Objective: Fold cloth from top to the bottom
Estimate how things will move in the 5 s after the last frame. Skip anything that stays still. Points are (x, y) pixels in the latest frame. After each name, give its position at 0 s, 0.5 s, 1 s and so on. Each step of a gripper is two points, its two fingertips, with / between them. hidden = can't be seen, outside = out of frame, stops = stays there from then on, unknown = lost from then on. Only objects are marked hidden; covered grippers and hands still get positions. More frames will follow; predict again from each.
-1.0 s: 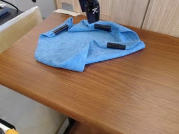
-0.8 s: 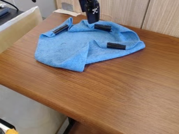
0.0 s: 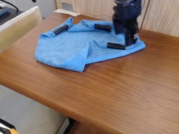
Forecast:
blue cloth with black tape strips: (83, 44) (83, 44) (83, 44) (81, 44) (77, 43) (73, 44) (68, 44) (64, 45) (62, 45) (63, 47) (64, 48)
black robot gripper: (129, 46)/(118, 34) (136, 51)/(127, 39) (135, 51)/(132, 46) (132, 45)/(130, 43) (119, 36)/(118, 34) (96, 36)/(95, 34) (73, 35)/(72, 34) (54, 37)/(53, 35) (51, 47)/(50, 45) (54, 49)/(53, 46) (57, 43)/(56, 39)

